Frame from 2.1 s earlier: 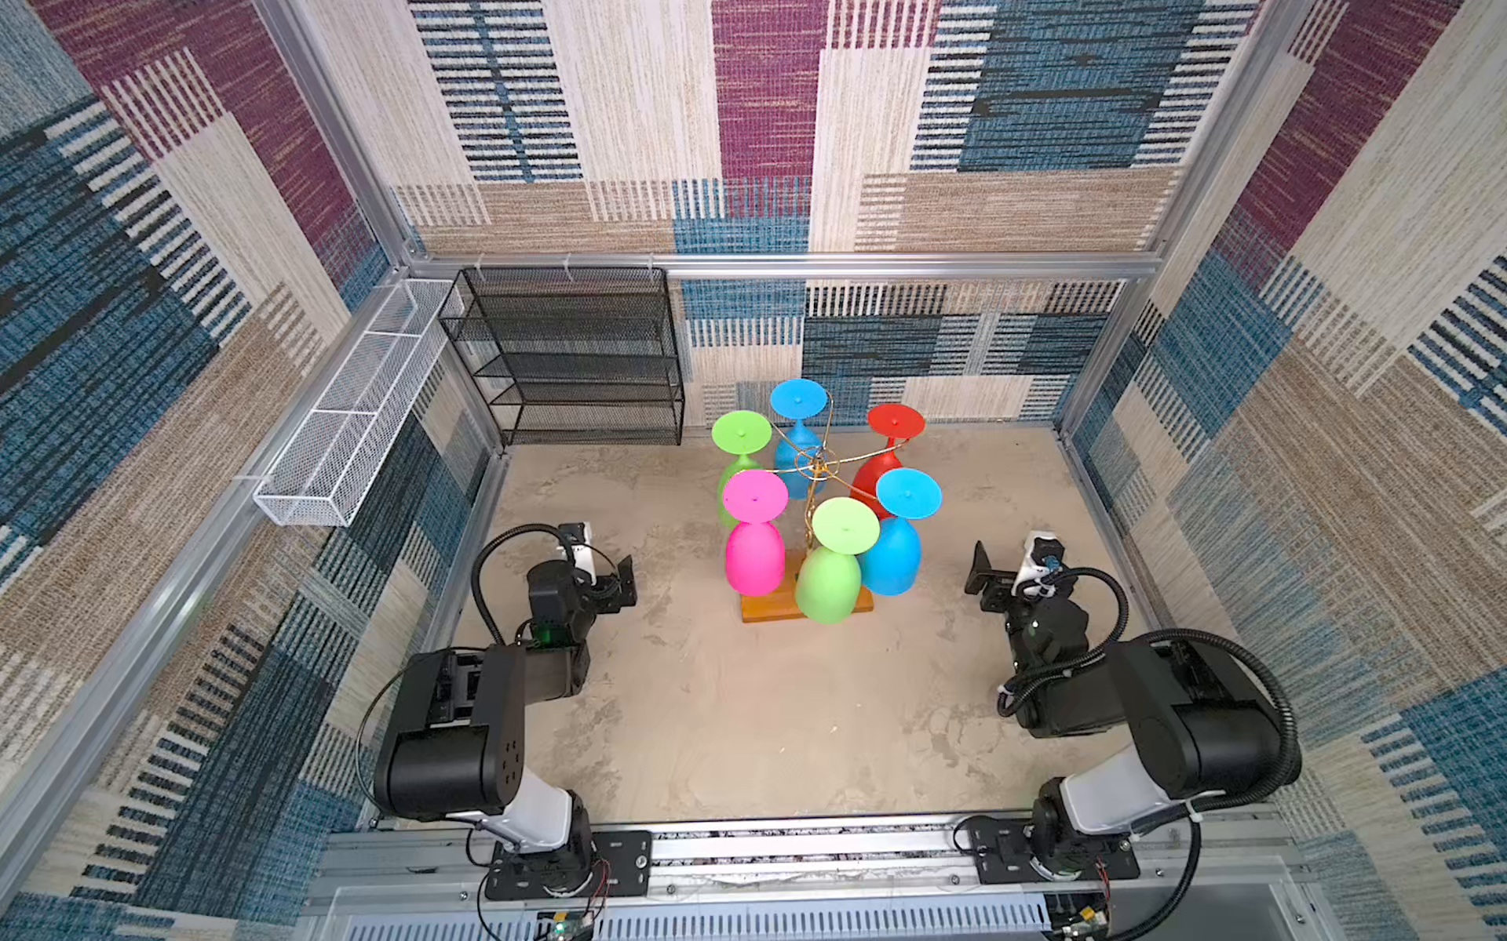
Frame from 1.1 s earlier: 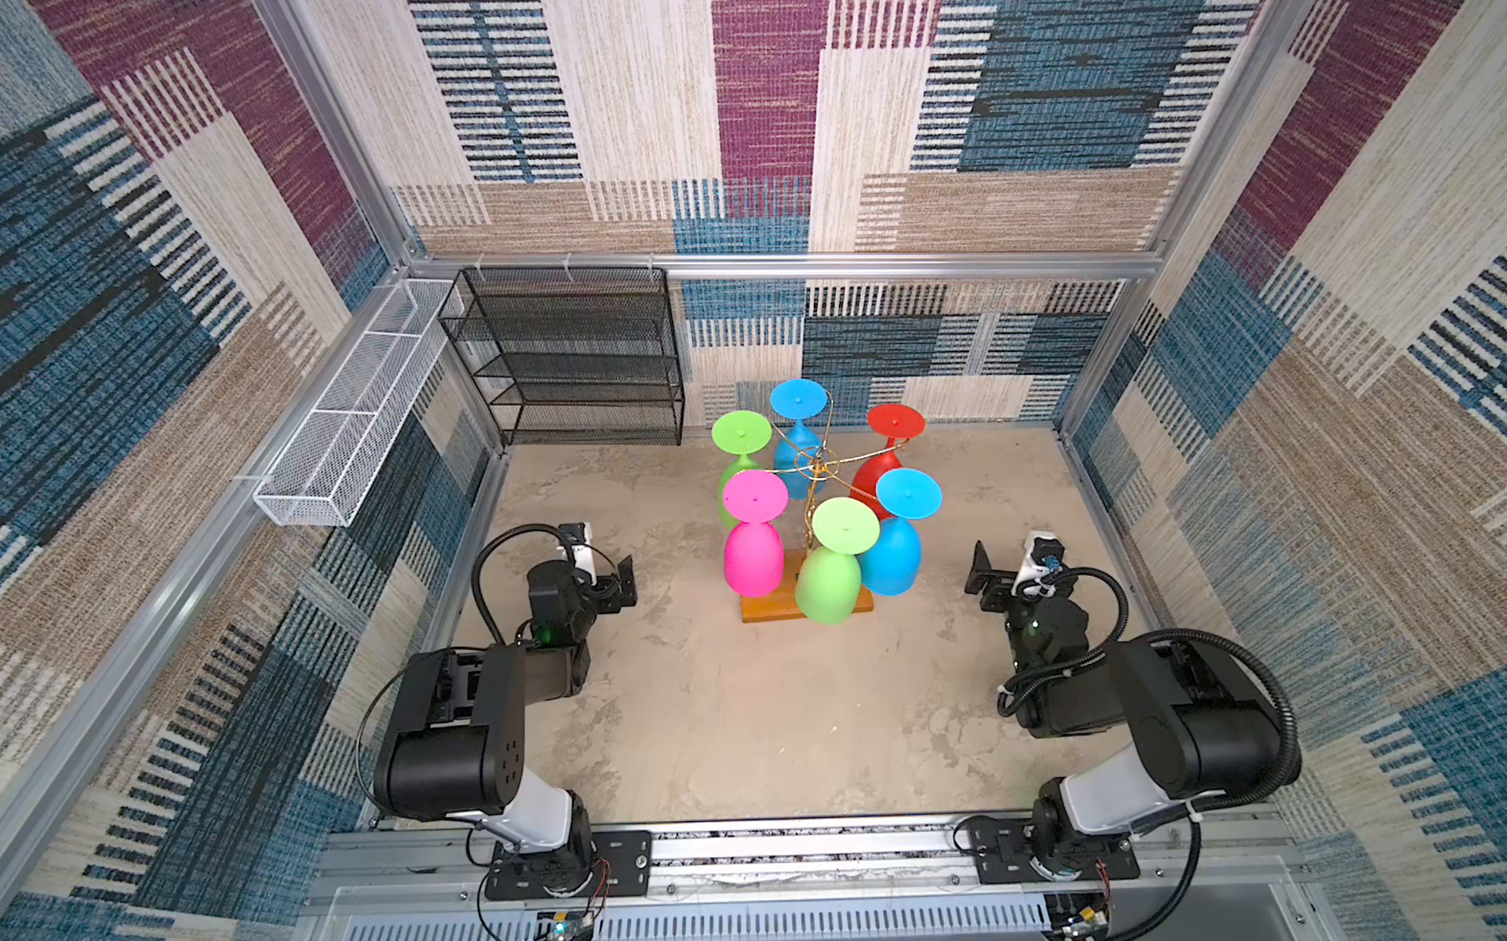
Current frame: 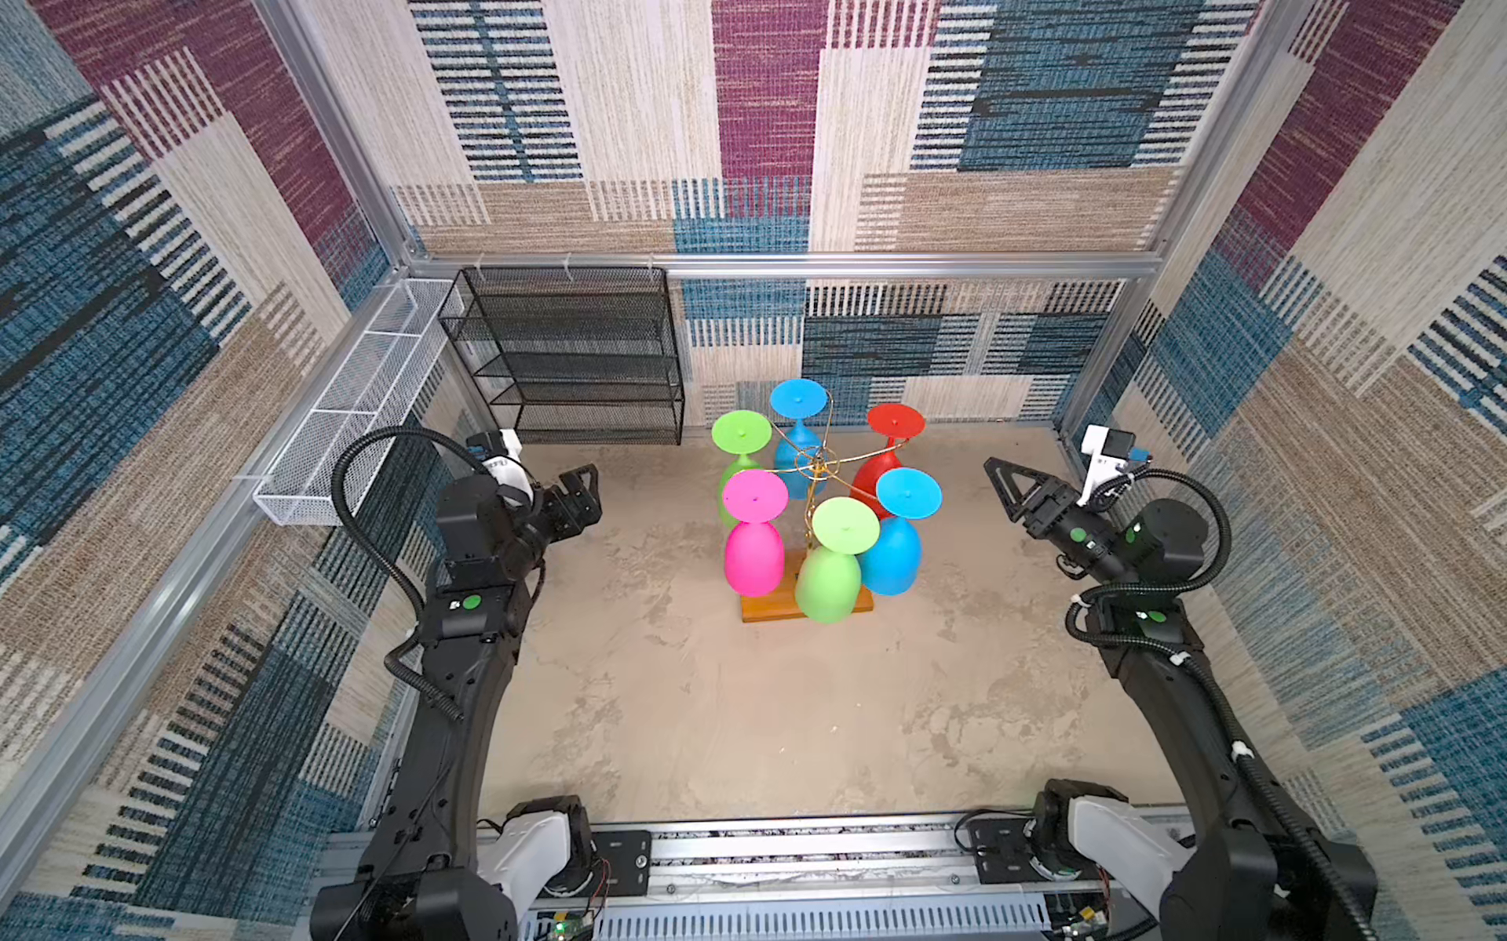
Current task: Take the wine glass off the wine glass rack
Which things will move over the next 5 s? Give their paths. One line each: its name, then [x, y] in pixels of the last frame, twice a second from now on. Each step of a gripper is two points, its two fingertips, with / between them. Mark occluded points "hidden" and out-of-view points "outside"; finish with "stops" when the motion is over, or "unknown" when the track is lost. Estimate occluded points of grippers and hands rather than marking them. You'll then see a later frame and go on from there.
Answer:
blue plastic wine glass: [897, 534] [897, 534] [897, 534] [897, 534] [897, 531] [899, 518] [902, 503] [892, 500] [877, 490] [880, 472] [902, 469]
robot's left gripper: [544, 487]/[595, 470] [558, 492]/[607, 479] [560, 501]/[610, 489] stops
robot's right gripper: [990, 461]/[1004, 467] [976, 487]/[980, 492] [939, 491]/[941, 498] [932, 489]/[933, 496] [927, 483]/[927, 488] [927, 481]/[927, 483] [932, 469]/[932, 470] [921, 470]/[920, 472] [901, 462]/[901, 464] [904, 436]/[904, 437] [923, 443]/[923, 444]

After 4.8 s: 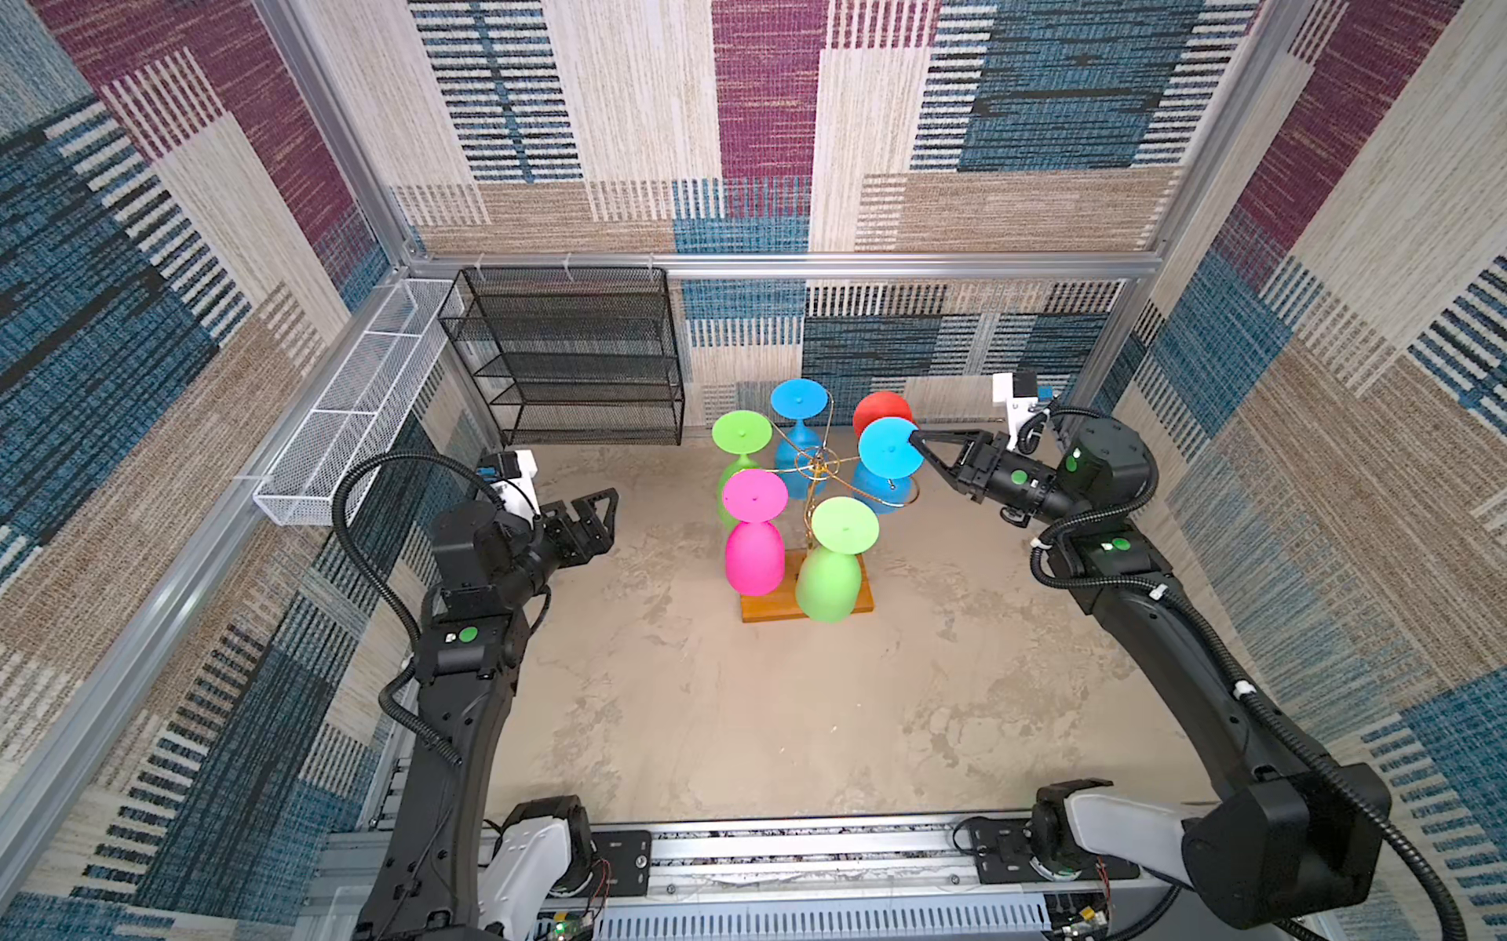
blue plastic wine glass: [885, 466] [921, 473] [965, 454] [979, 398] [912, 373] [857, 382] [849, 385] [821, 380] [813, 377] [809, 375] [811, 362]
robot's left gripper: [565, 505]/[614, 494] [565, 505]/[614, 494] [566, 480]/[611, 473] [679, 414]/[696, 418] [786, 382]/[794, 387] [830, 389]/[835, 396] [837, 382]/[837, 382] [808, 365]/[808, 365] [805, 363]/[805, 363] [795, 359]/[795, 358] [785, 352]/[785, 351]
robot's right gripper: [912, 435]/[913, 436] [947, 445]/[947, 446] [985, 449]/[986, 450] [1033, 379]/[1035, 379] [929, 375]/[930, 373] [861, 381]/[862, 380] [860, 366]/[861, 364] [885, 430]/[938, 379] [819, 424]/[870, 360] [787, 404]/[835, 341] [777, 394]/[819, 343]

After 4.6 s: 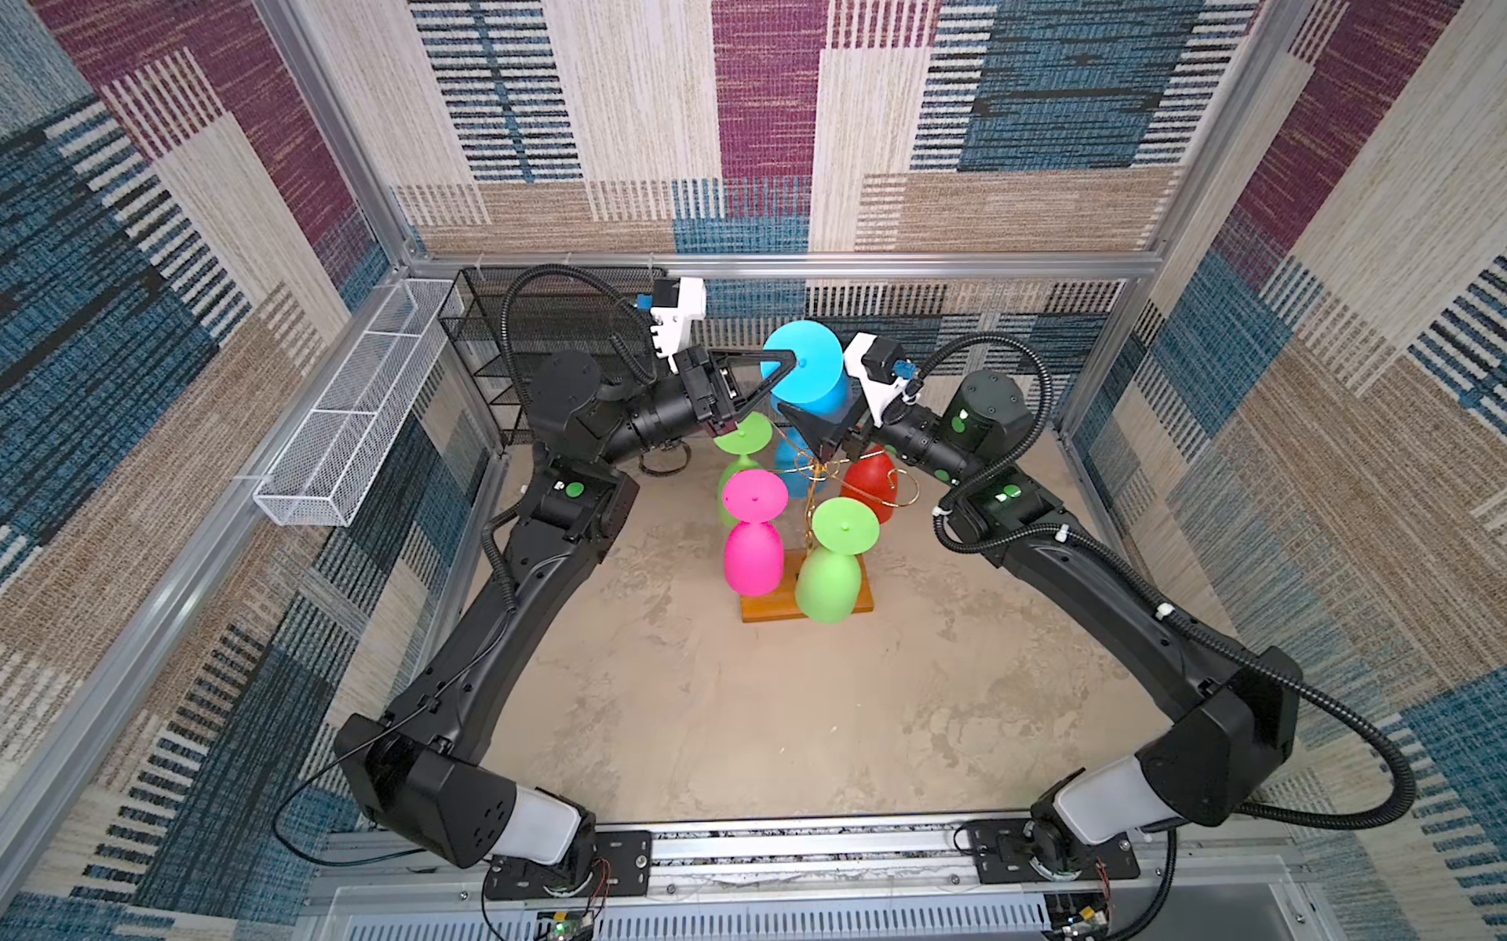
blue plastic wine glass: [808, 374] [812, 359] [817, 343] [850, 336] [841, 360] [805, 369] [801, 375] [798, 379] [817, 376] [779, 388] [784, 395]
robot's left gripper: [793, 359]/[793, 358] [783, 350]/[783, 350] [774, 356]/[771, 344] [720, 339]/[745, 354] [738, 339]/[771, 376] [746, 322]/[775, 360] [758, 323]/[775, 346] [763, 334]/[765, 338] [737, 330]/[739, 332] [697, 369]/[699, 370] [701, 380]/[703, 381]
robot's right gripper: [781, 403]/[828, 341] [778, 391]/[817, 345] [790, 374]/[829, 335] [824, 371]/[868, 339] [821, 397]/[864, 368] [791, 411]/[831, 380] [784, 417]/[824, 386] [783, 418]/[825, 385] [814, 400]/[867, 354] [911, 394]/[942, 372] [877, 391]/[895, 379]

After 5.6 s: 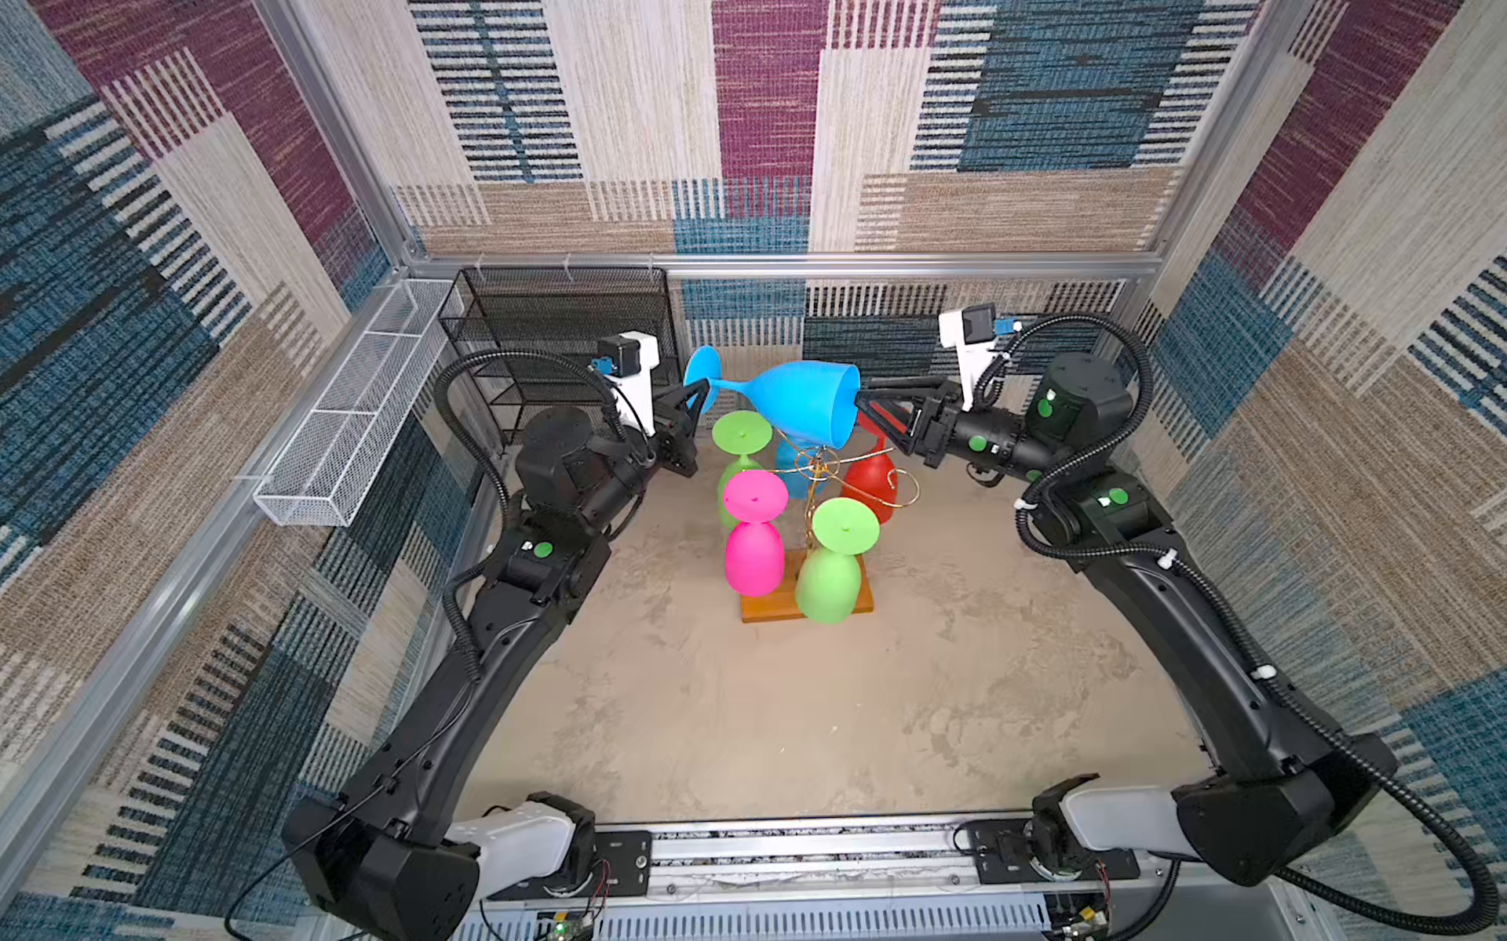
blue plastic wine glass: [787, 398] [784, 395] [829, 346] [991, 339] [987, 421] [949, 454] [937, 480] [933, 490] stops
robot's left gripper: [704, 382]/[706, 383] [704, 382]/[706, 383] [656, 381]/[704, 391] [564, 441]/[622, 438] [558, 492]/[612, 484] stops
robot's right gripper: [857, 397]/[869, 389] [839, 400]/[841, 399] [885, 354]/[886, 354] [1038, 349]/[1041, 349] [1025, 417]/[1028, 417] [984, 446]/[987, 446] [969, 468]/[972, 468] [963, 476]/[970, 475] [955, 443]/[977, 441] [971, 439]/[1009, 441] [932, 522]/[944, 525]

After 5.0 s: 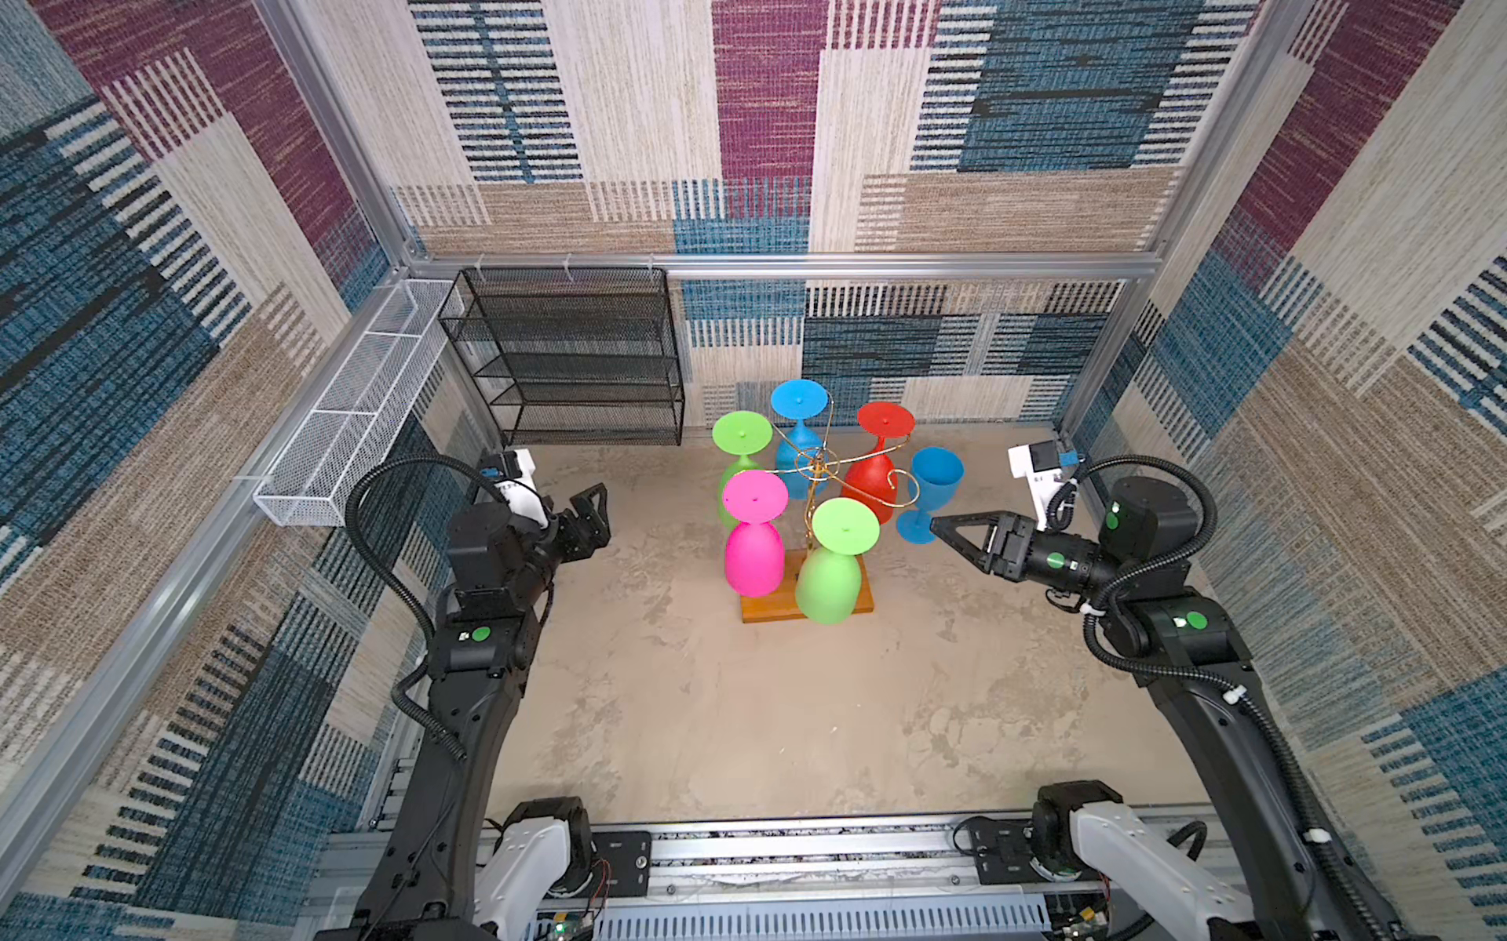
green plastic wine glass: [834, 562] [834, 559] [835, 556] [836, 553] [836, 542] [836, 531] [815, 536] [815, 529] [832, 521] [850, 510] [867, 516]
robot's right gripper: [932, 522]/[944, 525] [879, 537]/[885, 540] [866, 528]/[871, 532] [866, 524]/[867, 525] [868, 522]/[869, 522] [871, 508]/[871, 509] [849, 513]/[849, 514] [845, 500]/[846, 501] [857, 491]/[858, 492] [876, 487]/[877, 489] [897, 492]/[898, 493]

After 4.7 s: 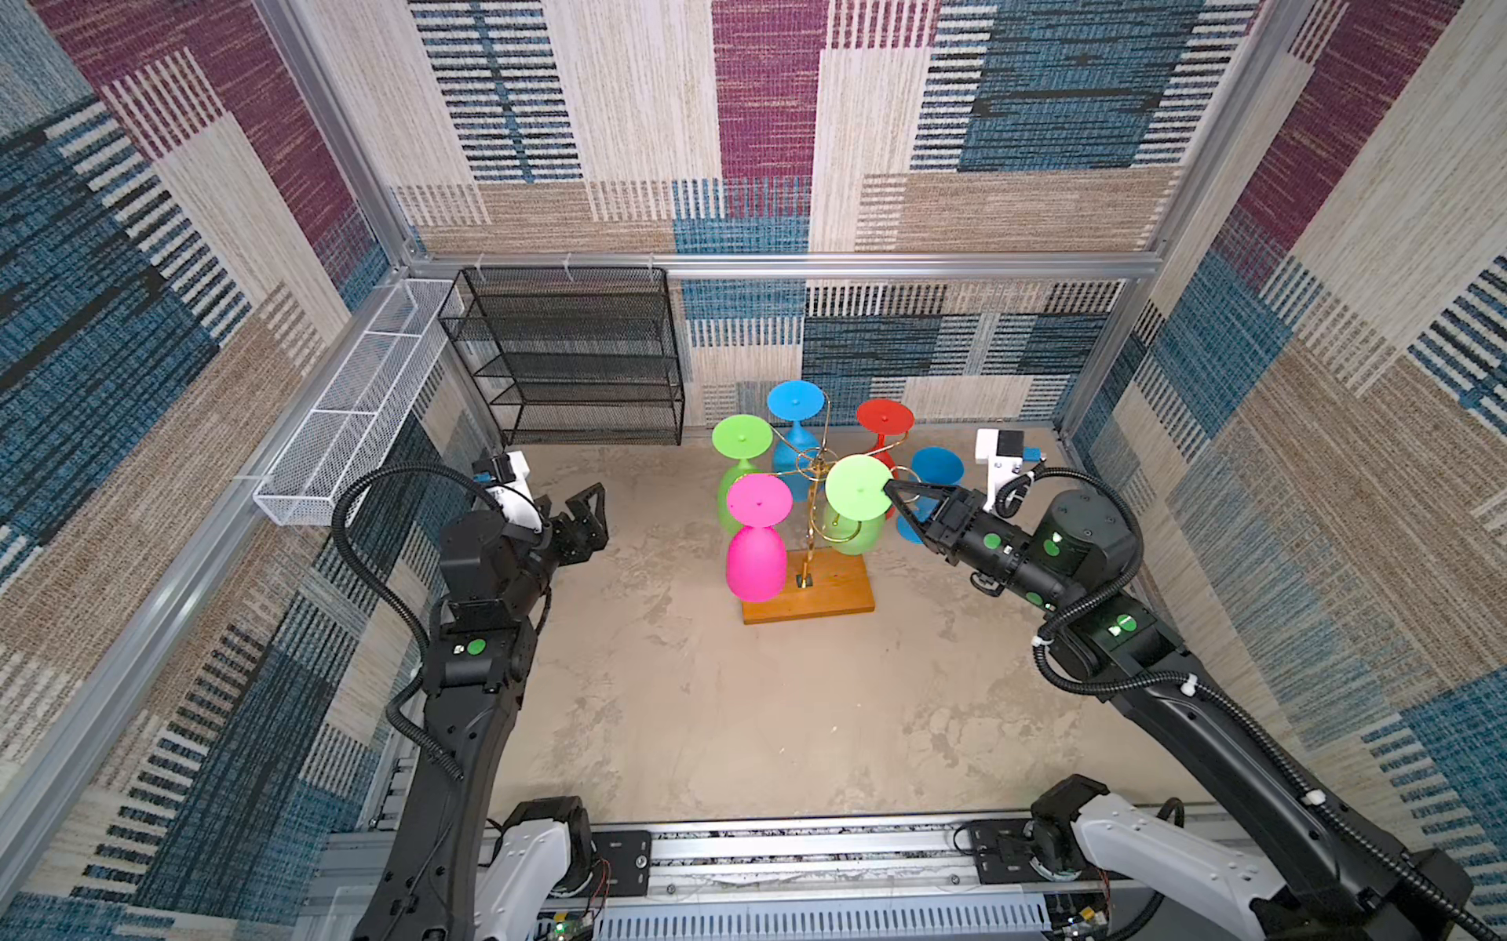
green plastic wine glass: [857, 506] [874, 522] [885, 550] [932, 549] [985, 479] [946, 388] [856, 370] [806, 383] [794, 380] [775, 365] [759, 355]
robot's left gripper: [549, 499]/[600, 488] [549, 499]/[600, 488] [550, 499]/[601, 488] [549, 499]/[600, 488] [561, 473]/[602, 465] [652, 408]/[664, 414] [740, 391]/[746, 402] [768, 398]/[771, 407] [776, 393]/[776, 394] [743, 359]/[742, 359] [732, 350]/[732, 349]
robot's right gripper: [886, 485]/[886, 486] [902, 502]/[902, 503] [916, 532]/[916, 533] [946, 554]/[947, 555] [1012, 471]/[1014, 472] [962, 376]/[964, 376] [870, 378]/[872, 376] [819, 393]/[820, 392] [810, 389]/[812, 388] [849, 415]/[902, 372] [791, 439]/[849, 375]

